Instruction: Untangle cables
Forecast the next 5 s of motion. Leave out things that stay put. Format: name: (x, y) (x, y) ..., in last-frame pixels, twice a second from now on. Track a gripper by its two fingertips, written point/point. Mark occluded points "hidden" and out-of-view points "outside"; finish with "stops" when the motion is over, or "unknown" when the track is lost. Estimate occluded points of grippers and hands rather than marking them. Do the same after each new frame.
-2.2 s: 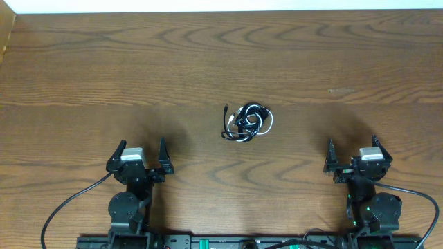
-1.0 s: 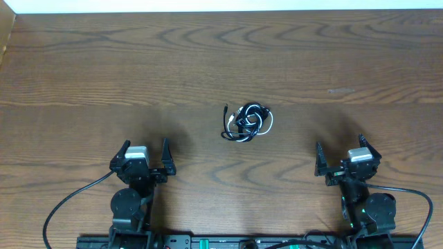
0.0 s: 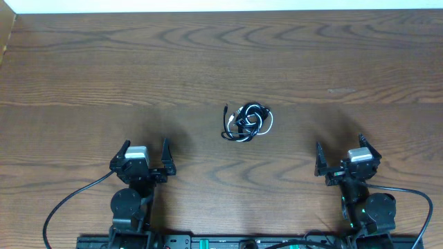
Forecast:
robot's left gripper: (130, 142)/(166, 141) (130, 142)/(166, 141) (130, 142)/(166, 141) (130, 142)/(166, 141) (130, 142)/(166, 141) (130, 142)/(166, 141) (130, 142)/(166, 141) (130, 142)/(166, 141) (132, 144)/(168, 143) (133, 141)/(170, 142) (153, 123)/(188, 126)

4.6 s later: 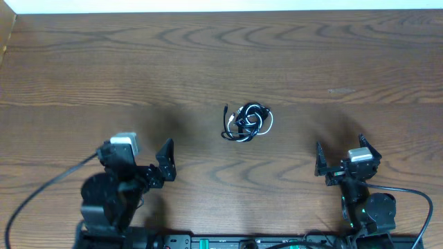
robot's left gripper: (134, 139)/(171, 140) (157, 120)/(192, 122) (163, 131)/(196, 126) (183, 128)/(184, 128) (182, 129)/(191, 124) (179, 132)/(199, 119) (201, 128)/(222, 118) (227, 128)/(251, 128) (228, 128)/(252, 131) stops

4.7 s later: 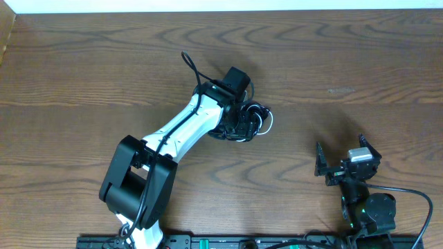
robot's left gripper: (227, 132)/(251, 135) (228, 130)/(252, 133) (228, 130)/(252, 134) (224, 127)/(247, 132) (229, 128)/(230, 128) (242, 134)/(249, 137) (246, 132)/(257, 138) (249, 129)/(259, 135) (253, 136)/(254, 137) (255, 132)/(256, 133) (260, 136)/(260, 136)
robot's right gripper: (318, 143)/(357, 136) (318, 143)/(357, 136) (318, 143)/(357, 136) (318, 143)/(357, 136) (318, 143)/(357, 136) (318, 143)/(357, 136) (318, 143)/(357, 136) (318, 142)/(355, 137) (323, 142)/(361, 137) (297, 134)/(329, 123) (295, 126)/(307, 124)

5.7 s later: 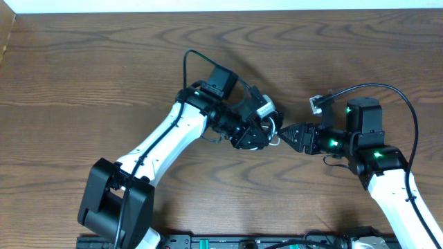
black cable: (264, 129) (266, 131) (267, 133) (266, 135) (266, 133) (266, 133) (266, 134) (267, 138) (269, 138) (270, 138) (263, 130)
white cable: (265, 134) (267, 136) (268, 139) (267, 141) (268, 139) (269, 138) (268, 141) (265, 149) (267, 148) (268, 148) (260, 142)
robot's left gripper: (268, 141)/(268, 142) (273, 144)/(273, 145) (272, 145)/(272, 146) (271, 145)/(272, 146) (271, 145)/(271, 146) (272, 143)/(272, 144) (271, 142)/(272, 144) (271, 143)/(272, 144) (274, 141)/(274, 142) (270, 134)/(271, 135) (257, 118)/(258, 119)
robot's right gripper: (278, 132)/(288, 132) (276, 134)/(284, 134) (281, 133)/(281, 133) (281, 134)/(289, 136) (281, 129)/(286, 131) (277, 130)/(282, 133) (277, 132)/(280, 134) (280, 139)/(281, 140) (287, 145)/(287, 145) (297, 145)/(297, 145) (299, 142)/(300, 143)

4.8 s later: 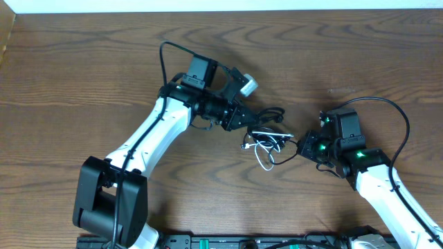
black cable: (268, 133) (255, 124) (261, 129) (267, 129) (274, 131) (278, 133) (283, 136) (286, 137) (286, 141) (274, 137) (265, 133)
white cable: (267, 146) (251, 136) (257, 140) (263, 145) (269, 149) (274, 153) (279, 156) (286, 156) (292, 153) (285, 150) (279, 147)
robot's left gripper: (258, 119)/(258, 120) (257, 118)/(258, 119) (265, 122)/(265, 123) (272, 124)/(272, 125) (278, 130)/(278, 131) (286, 138)/(286, 139) (288, 142)/(289, 143) (287, 142)/(287, 143) (265, 136)/(266, 137) (235, 132)/(237, 133) (225, 129)/(240, 133)
robot's right gripper: (299, 144)/(299, 144) (288, 127)/(299, 132) (281, 130)/(292, 136) (279, 122)/(288, 129) (278, 120)/(281, 127) (277, 120)/(279, 128) (271, 124)/(273, 130) (277, 132)/(277, 132) (306, 137)/(306, 137) (314, 141)/(315, 141) (309, 133)/(324, 143)

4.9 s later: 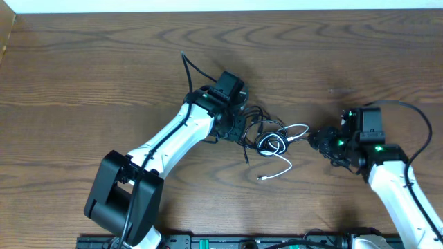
black cable: (264, 133) (265, 131) (266, 128) (267, 127) (267, 127) (267, 126) (268, 126) (264, 128) (256, 130) (251, 132) (265, 127)
white cable: (279, 147) (279, 144) (279, 142) (279, 140) (279, 140) (280, 139) (282, 139) (279, 139) (274, 138) (269, 138) (288, 133)
robot's left gripper: (233, 132)/(237, 133) (228, 114)/(248, 120) (235, 104)/(254, 111) (236, 103)/(254, 111) (250, 105)/(258, 109) (245, 109)/(246, 110) (250, 101)/(251, 102) (232, 123)/(233, 123) (228, 126)/(230, 126) (222, 131)/(223, 132) (224, 134)/(226, 134)
robot's right gripper: (310, 137)/(322, 146) (299, 126)/(326, 134) (301, 125)/(319, 129) (300, 123)/(318, 126) (292, 125)/(311, 127) (294, 129)/(311, 130) (292, 136)/(308, 138) (292, 130)/(307, 131) (276, 135)/(291, 133) (275, 136)/(287, 134) (301, 136)/(303, 137)

